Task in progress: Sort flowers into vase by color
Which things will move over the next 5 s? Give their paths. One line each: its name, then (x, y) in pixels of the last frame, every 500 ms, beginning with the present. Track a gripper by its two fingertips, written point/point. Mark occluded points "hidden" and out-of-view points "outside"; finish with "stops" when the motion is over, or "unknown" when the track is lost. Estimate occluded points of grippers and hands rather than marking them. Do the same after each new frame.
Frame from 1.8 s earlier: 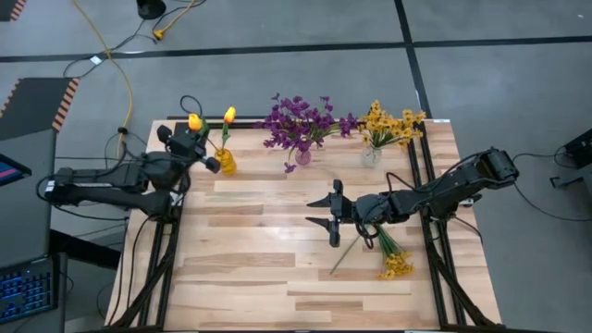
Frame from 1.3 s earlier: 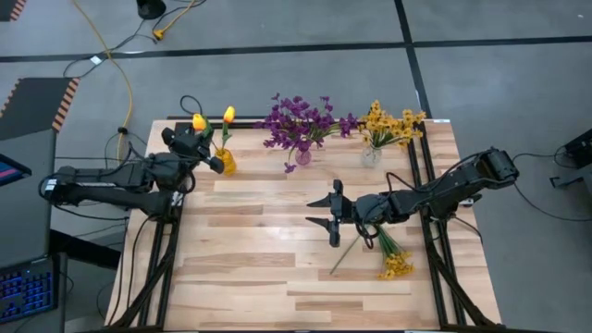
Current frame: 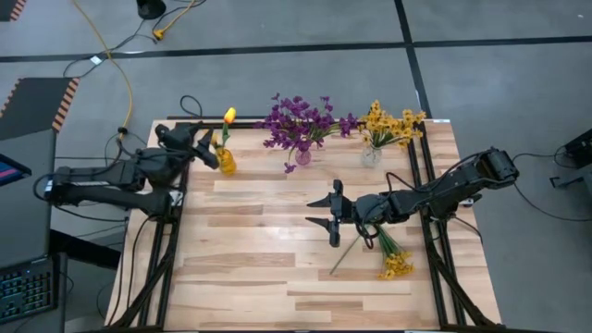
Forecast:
robot's left gripper: (203, 122)/(213, 127) (202, 122)/(211, 128) (216, 135)/(222, 145) (226, 161)/(228, 173) (246, 186)/(245, 199) (271, 205)/(270, 216) (282, 212)/(282, 224) stops
robot's right gripper: (306, 218)/(307, 205) (306, 218)/(307, 205) (306, 220)/(308, 207) (309, 229)/(310, 215) (326, 232)/(327, 220) (349, 229)/(354, 222) (368, 220)/(379, 216) (369, 218)/(380, 215) (368, 217)/(377, 215) (371, 216)/(374, 215) (369, 213)/(373, 212)

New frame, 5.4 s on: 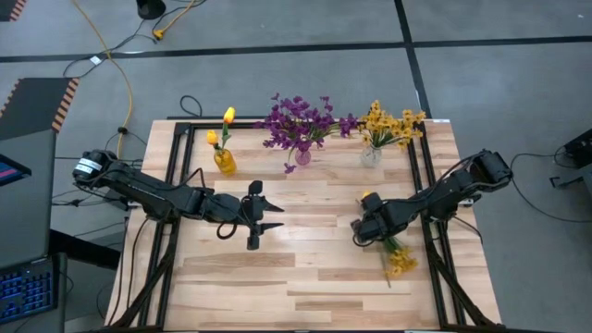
yellow tulip: (376, 232) (376, 232) (376, 233) (376, 233) (377, 232) (363, 231) (344, 226) (340, 222) stops
bunch of yellow daisies: (391, 245) (391, 245) (391, 246) (391, 246) (393, 243) (377, 237) (361, 234) (356, 232) (355, 231) stops
robot's left gripper: (284, 212)/(284, 223) (284, 212)/(284, 223) (284, 212)/(284, 223) (284, 212)/(284, 223) (284, 212)/(284, 224) (291, 216)/(292, 227) (312, 222)/(314, 231) (326, 213)/(330, 222) (320, 209)/(325, 217) stops
robot's right gripper: (370, 216)/(373, 214) (370, 218)/(373, 216) (369, 218)/(373, 216) (370, 218)/(373, 216) (369, 218)/(371, 217) (349, 223)/(350, 221) (332, 218)/(333, 217) (326, 214)/(327, 213) (326, 215)/(327, 213) stops

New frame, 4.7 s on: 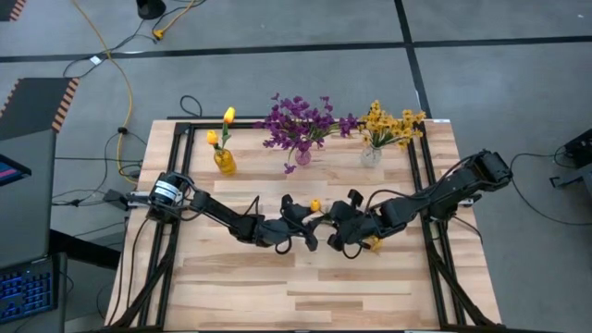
yellow tulip: (338, 220) (335, 219) (332, 218) (321, 215) (284, 198) (245, 175) (211, 157) (188, 146) (182, 141) stops
bunch of yellow daisies: (355, 230) (353, 225) (352, 220) (353, 216) stops
robot's left gripper: (321, 208)/(326, 214) (324, 211)/(324, 212) (323, 210)/(323, 210) (315, 212)/(316, 212) (281, 194)/(281, 194) (240, 168)/(240, 168) (204, 153)/(204, 153) (180, 136)/(180, 136) (174, 132)/(174, 132) stops

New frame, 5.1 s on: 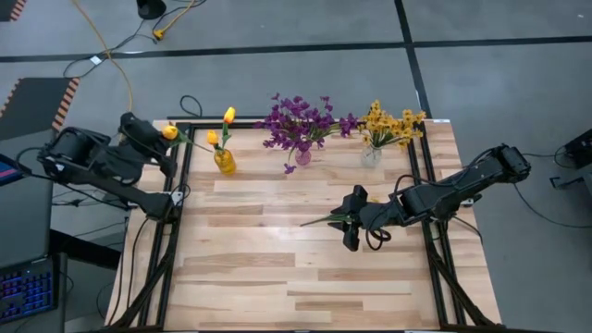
yellow tulip: (187, 140) (189, 140) (189, 139) (191, 141) (193, 143) (196, 144) (200, 144) (204, 144) stops
robot's left gripper: (180, 133)/(180, 133) (183, 133)/(183, 133) (183, 132)/(183, 132) (186, 133)/(186, 133) (189, 138)/(189, 138) (191, 138)/(191, 138) (189, 133)/(194, 136) (187, 134)/(196, 140) (194, 145)/(202, 155) (195, 148)/(203, 158) (202, 149)/(209, 160)

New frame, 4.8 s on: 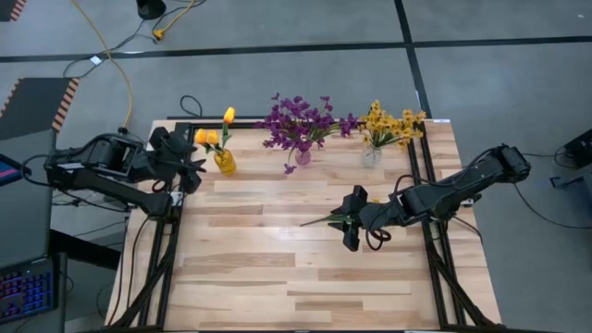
bunch of yellow daisies: (355, 215) (355, 215) (355, 215) (355, 214) (355, 214) (355, 214) (357, 211) (360, 209) (364, 201) (368, 182) (372, 164)
robot's left gripper: (197, 149)/(204, 159) (220, 155)/(225, 167) (270, 183)/(274, 197) (325, 208)/(329, 220) (338, 215)/(341, 226) (343, 212)/(346, 222) (341, 215)/(343, 221) (345, 218)/(345, 219) (340, 205)/(341, 206) (332, 175)/(333, 176) (349, 178)/(350, 180)
robot's right gripper: (329, 225)/(332, 212) (329, 228)/(332, 216) (340, 222)/(343, 210) (348, 217)/(350, 205) (352, 215)/(354, 203) (352, 215)/(354, 203) (354, 215)/(357, 203) (372, 207)/(374, 195) (383, 206)/(384, 193) (378, 196)/(382, 184) (366, 194)/(370, 181)

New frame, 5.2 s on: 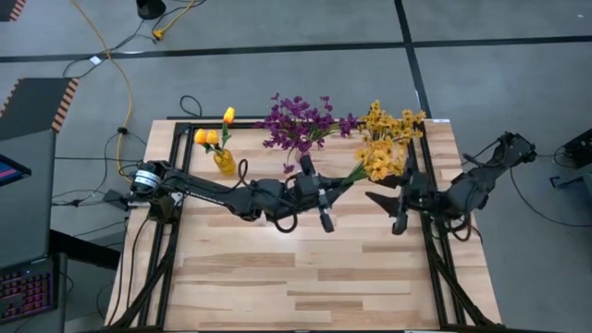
bunch of yellow daisies: (374, 166) (376, 172) (379, 186) (379, 194) (377, 192) (378, 194) (378, 198) (378, 198) (378, 196) (378, 192) (389, 172)
robot's left gripper: (352, 180)/(352, 182) (354, 185)/(354, 187) (355, 194)/(356, 195) (355, 201)/(356, 203) (355, 199)/(355, 201) (355, 201)/(356, 203) (356, 205)/(356, 207) (356, 205)/(356, 207) (356, 203)/(356, 205) (355, 197)/(357, 207) (335, 182)/(340, 199)
robot's right gripper: (367, 193)/(371, 178) (360, 199)/(362, 182) (354, 212)/(355, 194) (361, 208)/(361, 191) (359, 211)/(358, 195) (361, 214)/(360, 196) (364, 220)/(361, 201) (360, 219)/(358, 200) (352, 212)/(351, 198) (352, 204)/(351, 201) (369, 173)/(370, 170)

